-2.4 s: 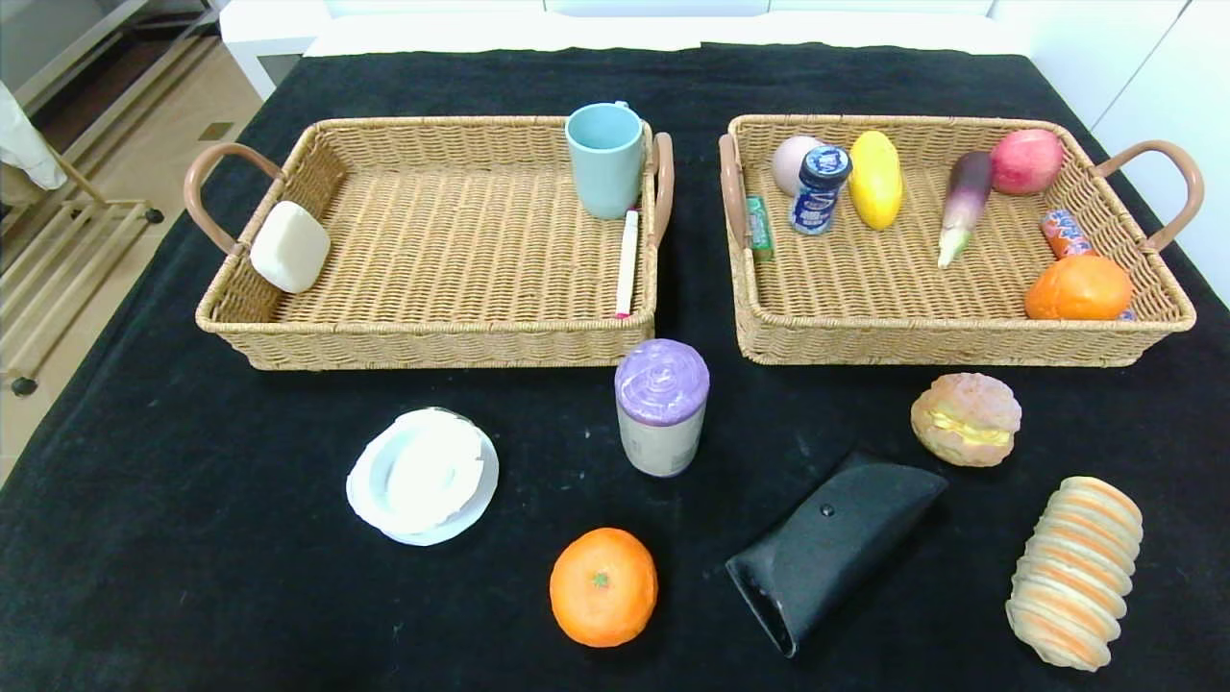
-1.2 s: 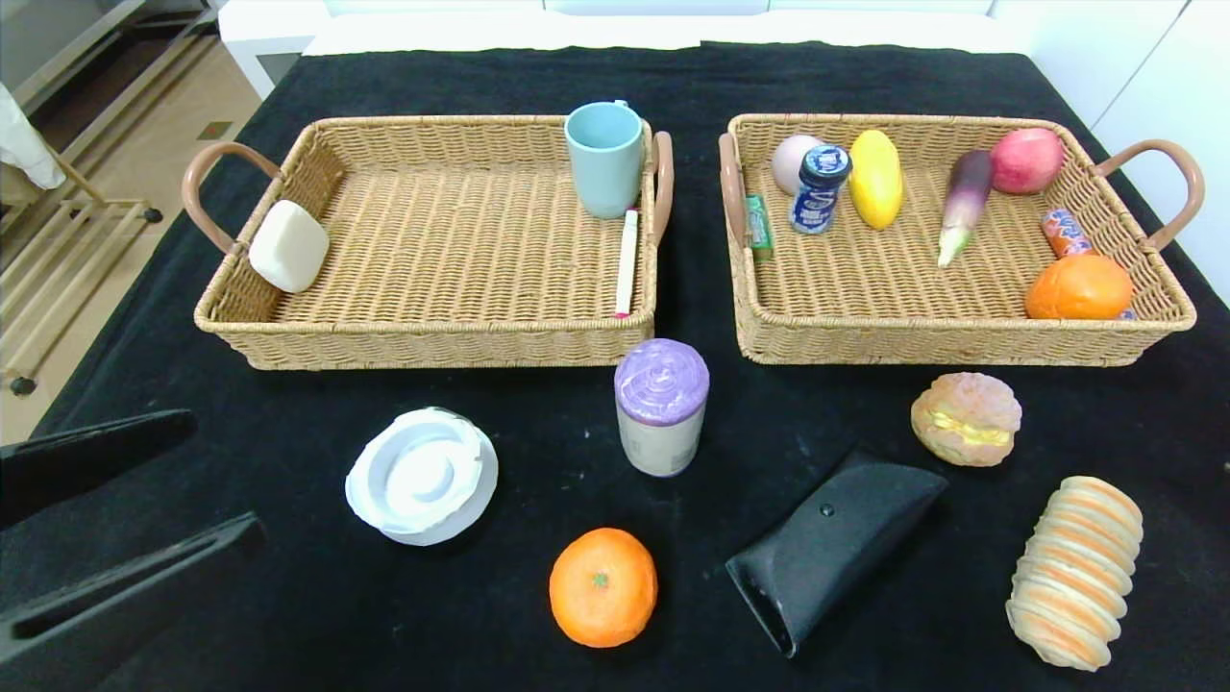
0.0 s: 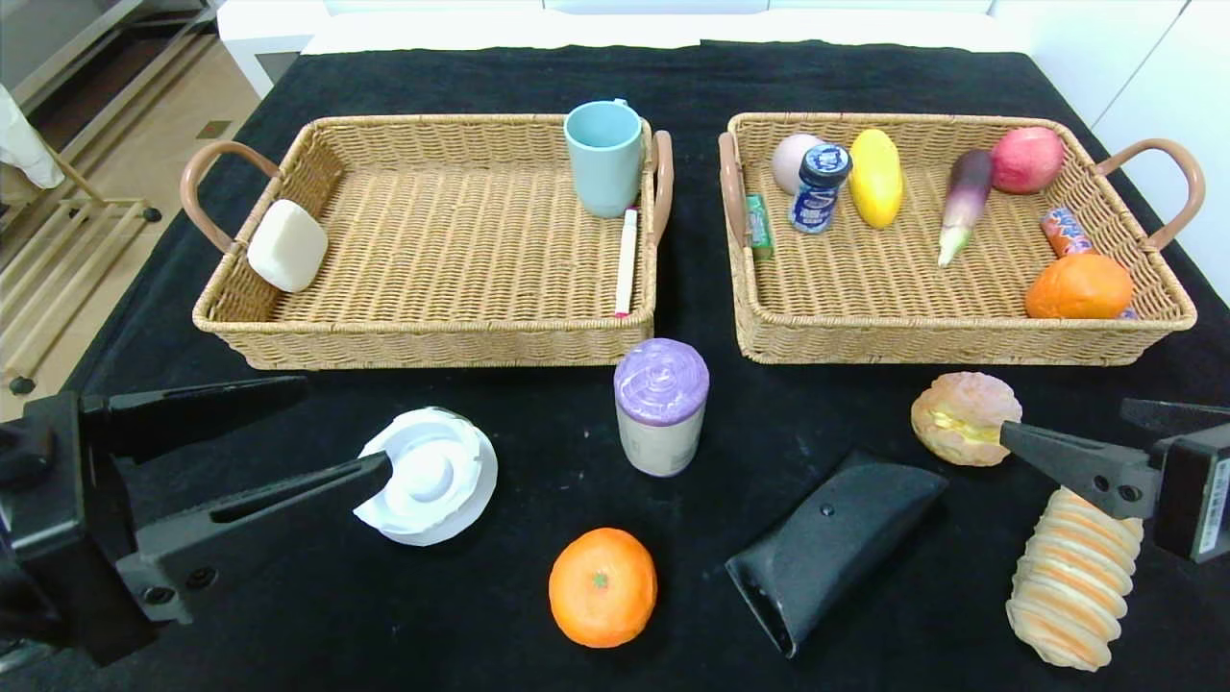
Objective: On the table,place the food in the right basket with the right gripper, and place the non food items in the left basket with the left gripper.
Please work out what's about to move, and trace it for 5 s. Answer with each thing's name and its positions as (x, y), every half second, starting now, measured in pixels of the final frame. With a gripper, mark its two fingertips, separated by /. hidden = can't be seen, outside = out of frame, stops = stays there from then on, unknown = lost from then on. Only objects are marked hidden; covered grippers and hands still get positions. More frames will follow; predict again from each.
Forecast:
round cream puff bun: (965, 419) (965, 419) (965, 419) (965, 419) (964, 419) (963, 419) (963, 419) (970, 413) (1009, 385) (1051, 312) (1031, 245)
right gripper: (1001, 434)/(1122, 409) (979, 412)/(1087, 389) (939, 404)/(1049, 395) (911, 404)/(1022, 407) (910, 410)/(1011, 416) (920, 415)/(1005, 420) (922, 415)/(1003, 421) (933, 405)/(1012, 412) (974, 377)/(1051, 381) (1015, 307)/(1091, 308) (995, 240)/(1072, 244)

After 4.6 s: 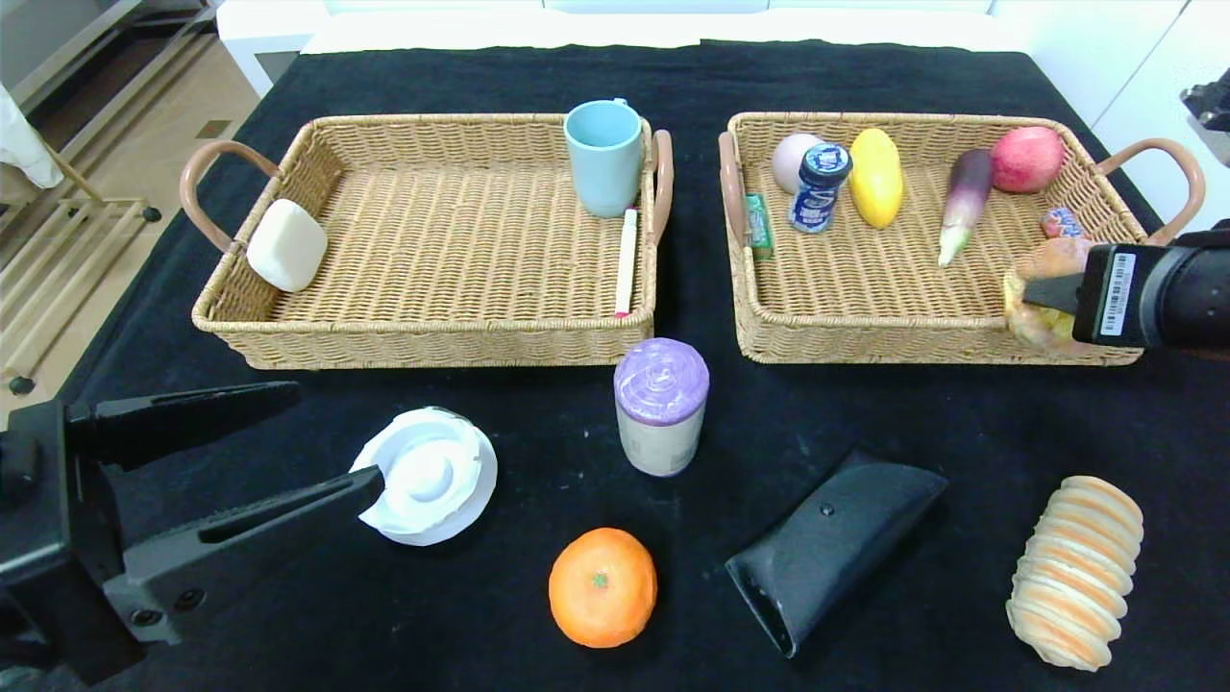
round cream puff bun: (1059, 296) (1024, 233) (984, 214) (958, 226) (940, 239) (918, 249) stops
right gripper: (1022, 292)/(1099, 292) (988, 227)/(1065, 232) (949, 206)/(1023, 215) (926, 216)/(996, 227) (916, 224)/(994, 233) (906, 223)/(1002, 231) (958, 271)/(1062, 270) (1032, 354)/(1138, 346) (1054, 463)/(1160, 473) (1038, 511)/(1139, 545) (1036, 527)/(1126, 559)

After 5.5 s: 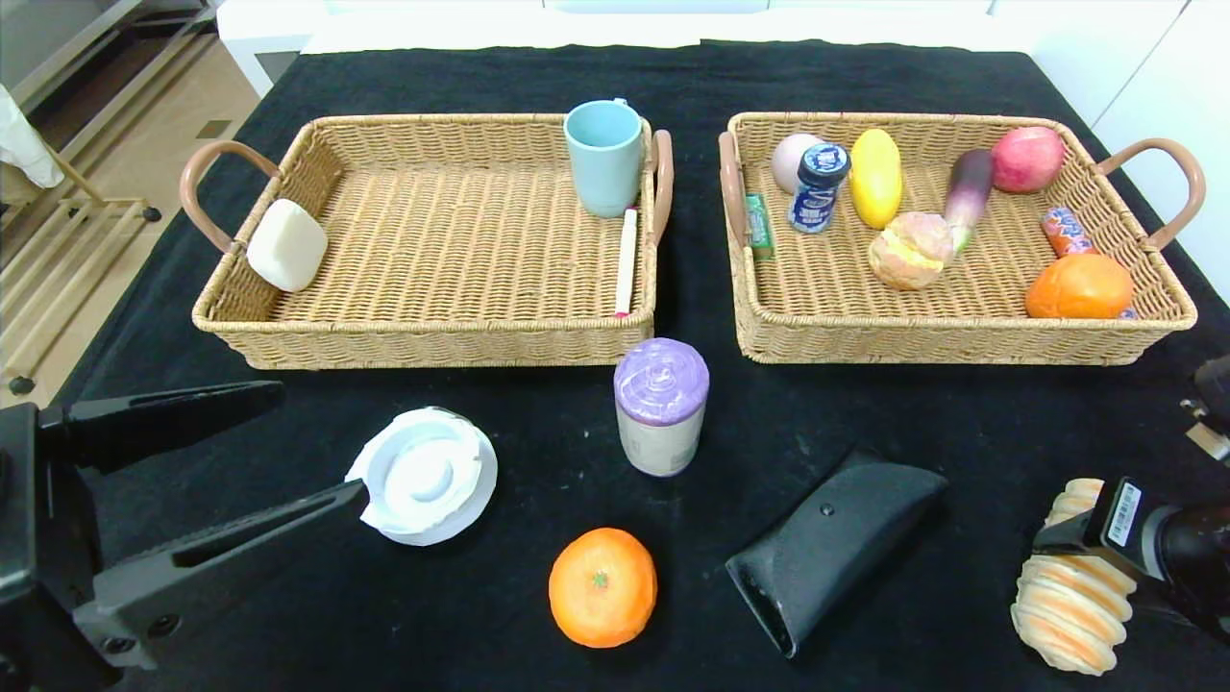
long striped bread roll: (1078, 577) (1088, 574) (1098, 571) (1106, 562) (1093, 467) (1079, 372) (1057, 304) (1034, 239) (1013, 187) (997, 216) (984, 242)
right gripper: (1034, 542)/(1115, 573) (1048, 543)/(1126, 571) (1063, 543)/(1137, 569) (1075, 538)/(1146, 560) (1057, 451)/(1133, 462) (1039, 363)/(1119, 364) (1020, 297)/(1096, 300) (1001, 233)/(1072, 238) (982, 177)/(1051, 185) (967, 181)/(1049, 190) (953, 187)/(1049, 197)

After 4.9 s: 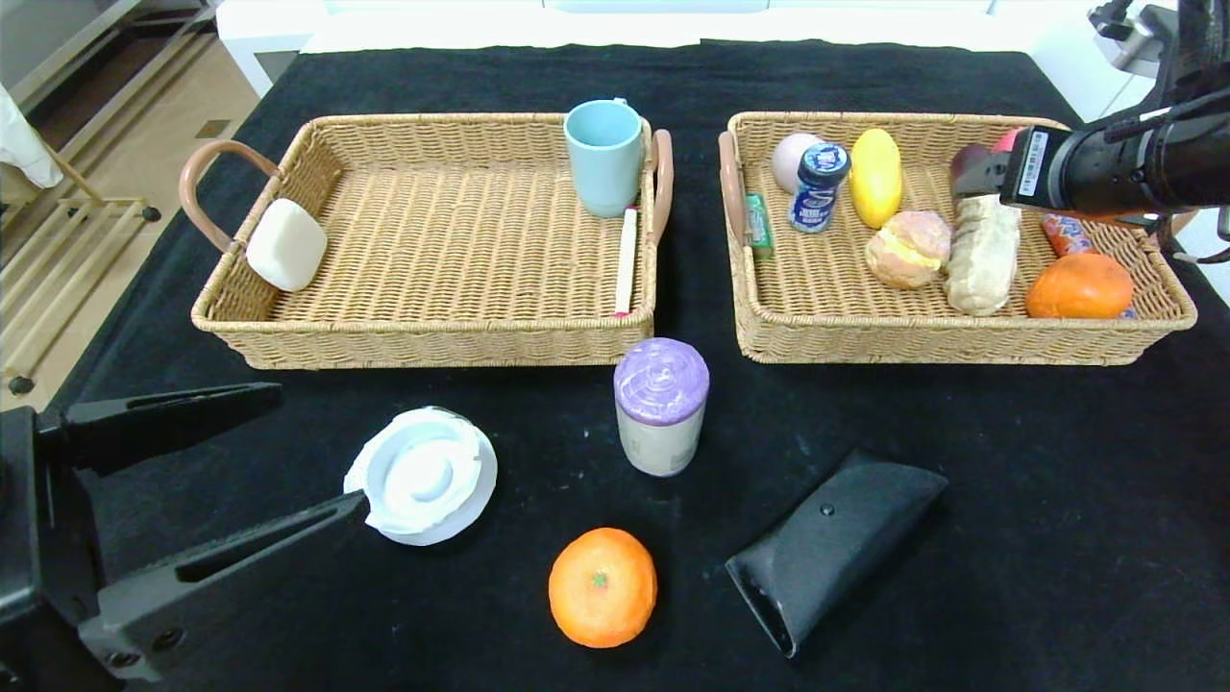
left gripper: (281, 392)/(365, 500) (275, 392)/(359, 503) (271, 392)/(356, 504) (272, 393)/(357, 506) (269, 389)/(354, 500) (246, 371)/(332, 477) (225, 355)/(312, 457) (215, 352)/(302, 457) (205, 349)/(292, 456) stops
right gripper: (953, 185)/(1047, 194) (955, 206)/(1058, 213) (935, 264)/(1055, 269) (892, 344)/(1034, 341) (812, 406)/(968, 396) (698, 402)/(852, 397) (598, 398)/(749, 398) (587, 401)/(732, 401) (575, 404)/(715, 404) (598, 403)/(701, 403) (616, 402)/(700, 402)

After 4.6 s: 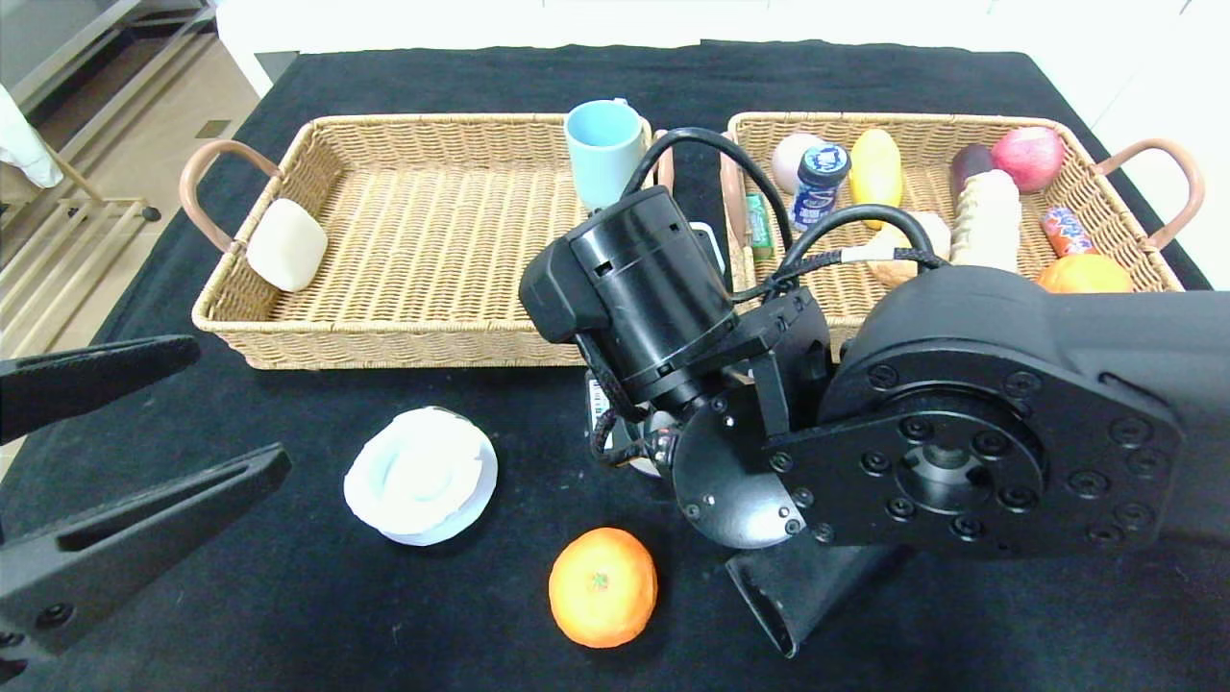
purple-topped cylindrical roll: (661, 408) (661, 408) (653, 374) (647, 315) (642, 254) (611, 213) (582, 202) (576, 210) (580, 218) (579, 257) (578, 265)
right gripper: (611, 402)/(700, 402) (617, 402)/(700, 402) (609, 372)/(696, 372) (604, 309)/(693, 315) (599, 242)/(689, 255) (569, 207)/(658, 218) (541, 204)/(627, 212) (535, 214)/(618, 220) (540, 222)/(620, 228) (517, 212)/(633, 221) (510, 208)/(638, 217)

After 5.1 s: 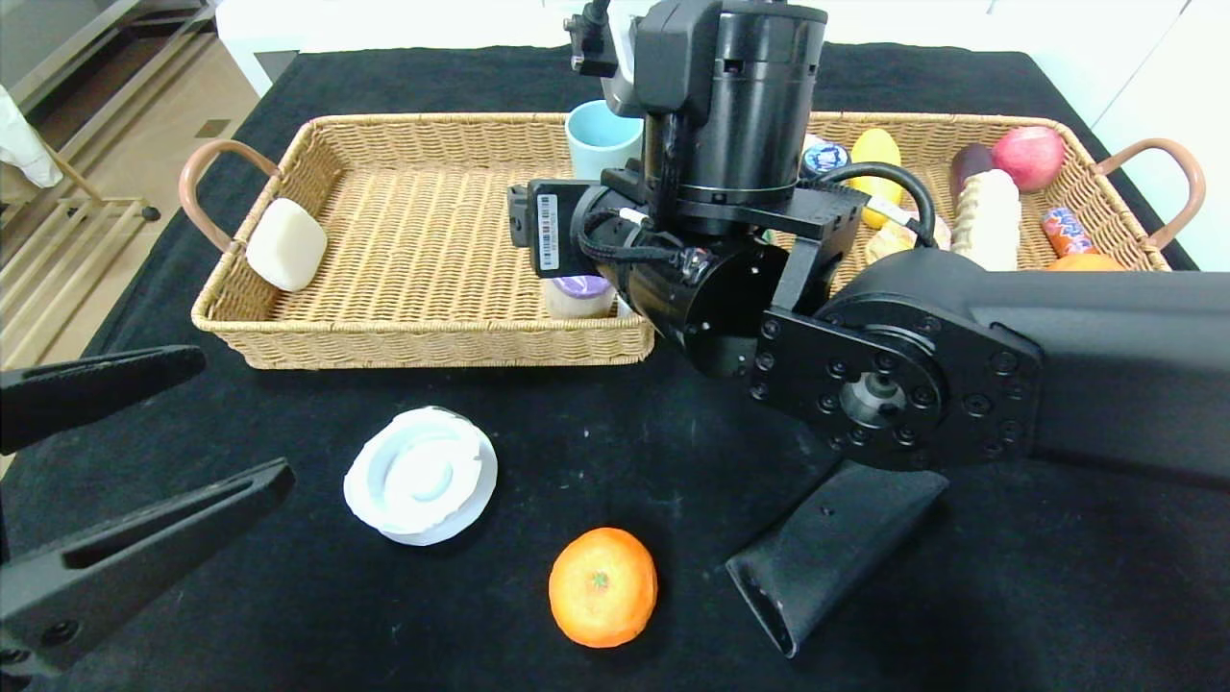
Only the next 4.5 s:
left gripper: (204, 358)/(290, 471) (205, 359)/(291, 472) (209, 363)/(296, 477) (219, 369)/(307, 485) (217, 371)/(307, 486) (219, 373)/(309, 488) (219, 374)/(309, 491) (221, 376)/(311, 494) (222, 377)/(313, 495) (226, 381)/(316, 503)
right gripper: (509, 208)/(638, 217) (536, 269)/(678, 272) (642, 336)/(792, 336) (798, 375)/(935, 383) (838, 433)/(953, 469) (812, 467)/(926, 526) (795, 484)/(904, 546) (807, 497)/(886, 542) (818, 506)/(876, 537) (835, 494)/(885, 519)

